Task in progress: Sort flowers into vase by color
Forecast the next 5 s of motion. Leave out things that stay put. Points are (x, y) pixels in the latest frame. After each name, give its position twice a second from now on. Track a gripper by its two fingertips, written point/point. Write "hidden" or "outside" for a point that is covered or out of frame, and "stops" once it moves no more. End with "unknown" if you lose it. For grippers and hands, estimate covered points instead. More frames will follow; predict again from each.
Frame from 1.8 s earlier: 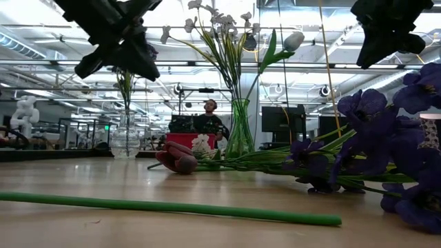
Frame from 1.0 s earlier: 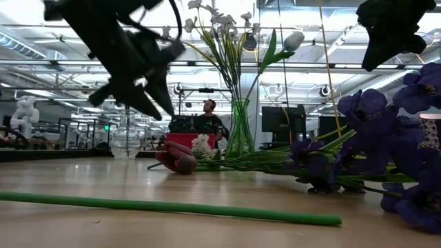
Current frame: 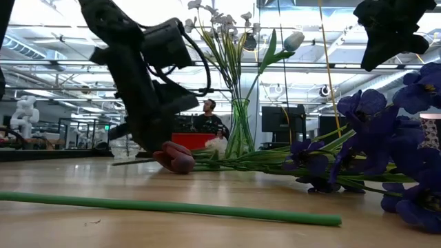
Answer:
white blossom bunch: (200, 152) (156, 131) (145, 36) (173, 12) (222, 15) (251, 19) (264, 21) (266, 21) (269, 23) stops
robot's left gripper: (163, 168)/(164, 168) (112, 128)/(114, 127) (146, 27)/(147, 26) outside outside (252, 23)/(253, 23) (264, 38)/(265, 37) (261, 46)/(262, 46) (259, 59)/(262, 58) stops
robot's right gripper: (363, 68)/(366, 70) (363, 68)/(366, 70) (363, 68)/(366, 70) (360, 67)/(363, 69) (360, 67)/(363, 69) (360, 67)/(363, 69) (360, 66)/(363, 69) (360, 67)/(363, 69) (360, 67)/(363, 69) (359, 65)/(362, 68) (355, 52)/(356, 57)

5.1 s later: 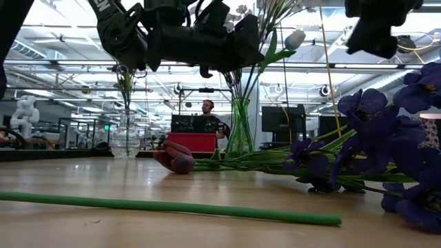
white blossom bunch: (272, 24) (272, 23) (271, 21) (270, 20) (270, 20) (270, 19) (267, 18) stops
robot's left gripper: (261, 58)/(263, 57) (263, 53)/(265, 52) (264, 51)/(267, 50) (266, 49)/(269, 47) (267, 48)/(269, 47) (266, 43)/(269, 41) (267, 42)/(269, 41) (266, 34)/(268, 32) (270, 42)/(273, 40) (271, 40)/(273, 38) (266, 42)/(268, 40)
robot's right gripper: (348, 48)/(348, 53) (305, 36)/(305, 36) (279, 22)/(279, 24) (265, 25)/(266, 32) (265, 24)/(266, 31) (265, 24)/(266, 31) (265, 27)/(266, 33) (265, 27)/(266, 34) (263, 21)/(265, 28) (265, 25)/(265, 25) (264, 24)/(264, 24)

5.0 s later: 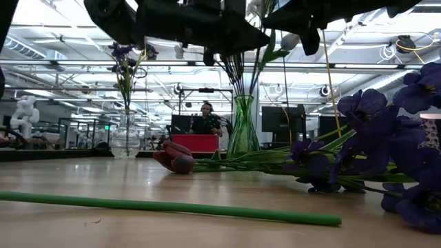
white blossom bunch: (265, 19) (264, 22) (264, 22) (262, 23) (252, 22) (248, 24) (253, 29) (260, 33) (261, 35) (263, 36) (264, 37)
green glass vase: (243, 133) (243, 133) (243, 133) (243, 133) (244, 133) (245, 133) (249, 133) (256, 134) stops
white tulip: (270, 60) (270, 60) (271, 60) (271, 60) (273, 60) (274, 60) (278, 60) (283, 60) stops
white blossom bunch: (226, 46) (227, 47) (226, 46) (225, 45) (226, 45) (227, 46) (232, 48) (237, 49) stops
robot's left gripper: (266, 42)/(268, 40) (257, 49)/(263, 42) (253, 33)/(264, 14) (235, 13)/outside (231, 18)/outside (231, 18)/outside (230, 22)/(237, 1) (229, 25)/(236, 5) (229, 25)/(236, 5) (225, 33)/(233, 13) (207, 38)/(219, 10)
robot's right gripper: (264, 24)/(264, 24) (264, 20)/(264, 20) (264, 22)/(264, 22) (264, 25)/(264, 25) (247, 33)/(247, 33) (251, 22)/(251, 22) (245, 51)/(245, 51) (253, 71)/(254, 71) (259, 52)/(266, 57) (296, 13)/(297, 24) (365, 34)/(365, 34)

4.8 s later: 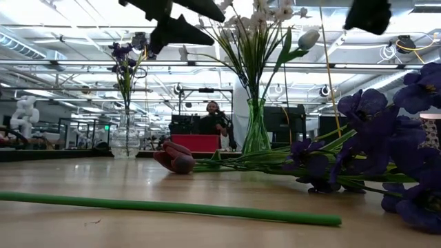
robot's left gripper: (214, 42)/(223, 20) (188, 55)/(205, 20) (100, 81)/(122, 62) (60, 48)/(73, 40) outside (165, 75)/(179, 69) (167, 90)/(182, 86) (138, 147)/(153, 143) (150, 166)/(168, 158) (254, 133)/(265, 124) (204, 163)/(222, 145)
robot's right gripper: (345, 25)/(345, 29) (377, 42)/(377, 42) (380, 51)/(380, 51) (377, 47)/(377, 47) (398, 58)/(398, 58) (403, 52)/(403, 52) (405, 51)/(405, 51) (405, 51)/(405, 51) (404, 50)/(404, 50) (390, 47)/(390, 47) (384, 44)/(384, 44)

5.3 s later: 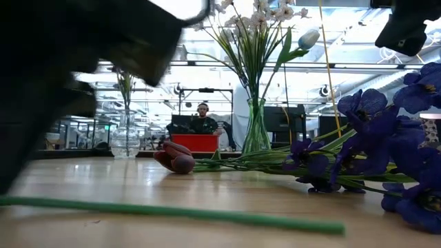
red tulip: (171, 212) (158, 212) (22, 185) (64, 176) (105, 167) (114, 165) (114, 165) (114, 165) (114, 165) (111, 165) (107, 142)
robot's left gripper: outside outside (60, 142)/(59, 142) (131, 152)/(125, 153) (91, 131)/(82, 134) outside (29, 48)/(48, 49) (109, 86)/(123, 85) (101, 130)/(115, 132) (107, 167)/(122, 168) (122, 136)/(123, 136)
robot's right gripper: (378, 46)/(378, 46) (362, 45)/(362, 45) (350, 55)/(350, 55) (342, 54)/(342, 54) (344, 56)/(344, 56) (365, 66)/(365, 66) (370, 71)/(370, 71) (377, 70)/(377, 70) (380, 72)/(380, 72) (384, 73)/(384, 73) (379, 70)/(379, 70)

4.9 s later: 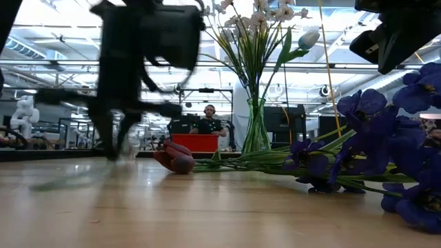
red tulip: (101, 167) (130, 42) (141, 19) (156, 26) (160, 36) (163, 30) (166, 24) (157, 44) (149, 53) (140, 44) (130, 35)
robot's left gripper: (113, 159)/(114, 160) (148, 36)/(148, 36) (149, 25)/(149, 25) (159, 6)/(159, 6) (163, 49)/(163, 49) (161, 39)/(161, 39) (170, 15)/(170, 15) (160, 49)/(160, 49) (139, 71)/(139, 71) (132, 45)/(132, 45) (130, 41)/(130, 41)
robot's right gripper: (382, 72)/(382, 72) (354, 70)/(354, 70) (325, 57)/(325, 57) (321, 52)/(321, 52) (322, 53)/(322, 53) (322, 53)/(322, 53) stops

